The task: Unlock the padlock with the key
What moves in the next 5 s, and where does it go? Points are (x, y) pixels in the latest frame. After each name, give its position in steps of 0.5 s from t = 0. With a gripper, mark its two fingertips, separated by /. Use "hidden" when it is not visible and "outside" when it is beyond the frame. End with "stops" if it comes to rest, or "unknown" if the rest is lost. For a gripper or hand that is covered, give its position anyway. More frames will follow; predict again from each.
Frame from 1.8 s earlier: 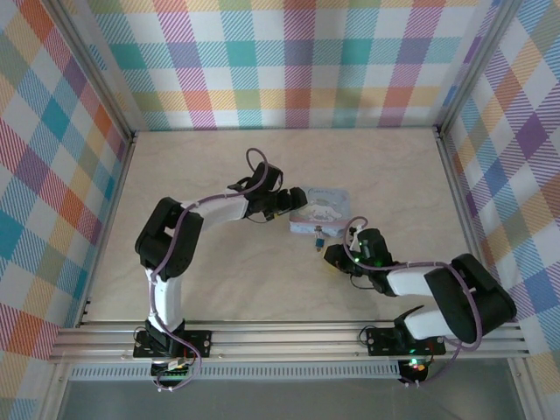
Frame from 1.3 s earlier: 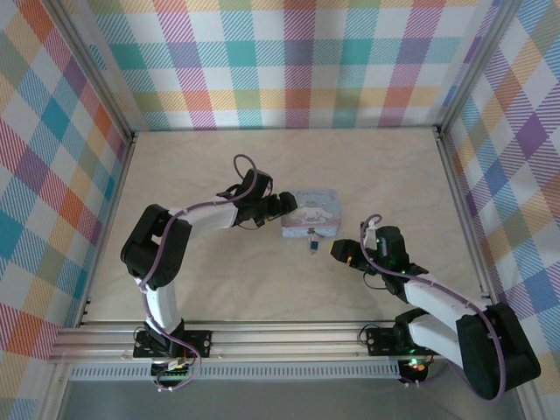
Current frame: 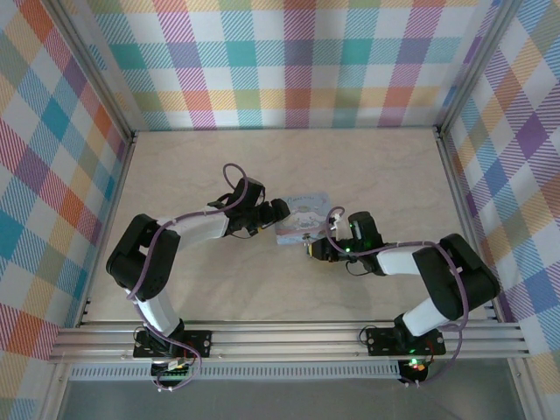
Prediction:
light blue cartoon tin box: (303, 219) (303, 219) (302, 218) (302, 219) (301, 219) (301, 220) (300, 220) (299, 220) (299, 220) (293, 213) (288, 208)
small blue padlock: (309, 247) (308, 246) (308, 247) (309, 247) (311, 247) (313, 245) (315, 242) (316, 238) (322, 234) (326, 252) (331, 268)
small metal key: (310, 255) (309, 255) (308, 255) (308, 255) (309, 255) (310, 253) (312, 250) (312, 246) (318, 242) (324, 261) (330, 277)
robot's left gripper: (265, 224)/(284, 213) (266, 224)/(285, 213) (266, 224)/(285, 214) (265, 224)/(285, 213) (265, 226)/(284, 215) (268, 235)/(288, 224) (270, 239)/(290, 228) (270, 240)/(290, 229) (269, 239)/(289, 228) (258, 226)/(278, 215) (247, 211)/(272, 200)
robot's right gripper: (310, 249)/(316, 248) (307, 243)/(313, 242) (306, 241)/(310, 241) (305, 238)/(305, 238) (309, 239)/(309, 239) (314, 239)/(314, 239) (319, 235)/(319, 235) (320, 232)/(320, 232) (326, 228)/(326, 228) (334, 242)/(335, 242) (334, 264)/(334, 264)

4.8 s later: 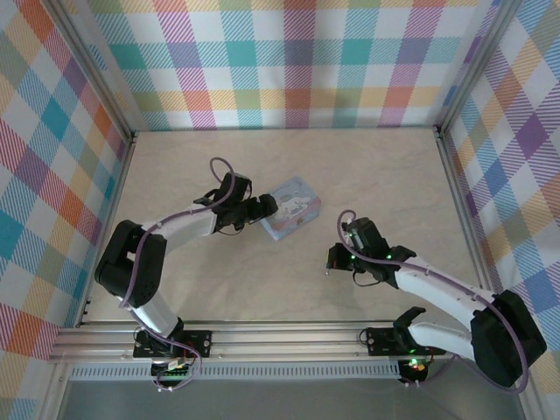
small blue padlock: (329, 263) (333, 275) (333, 279) stops
small metal key: (327, 272) (334, 285) (334, 289) stops
robot's left gripper: (251, 218)/(273, 208) (238, 207)/(263, 198) (228, 208)/(254, 200) (227, 210)/(253, 202) (224, 208)/(250, 200) (189, 208)/(220, 201) (156, 212)/(191, 204) (157, 218)/(192, 211) (161, 219)/(195, 213) (165, 220)/(199, 214) (170, 221)/(201, 216)
robot's right gripper: (330, 256)/(330, 256) (335, 268)/(335, 268) (327, 275)/(328, 275) (324, 272)/(325, 272) (325, 264)/(333, 263) (345, 219)/(367, 219) (377, 212)/(408, 219) (369, 210)/(399, 210) (373, 200)/(402, 200) stops

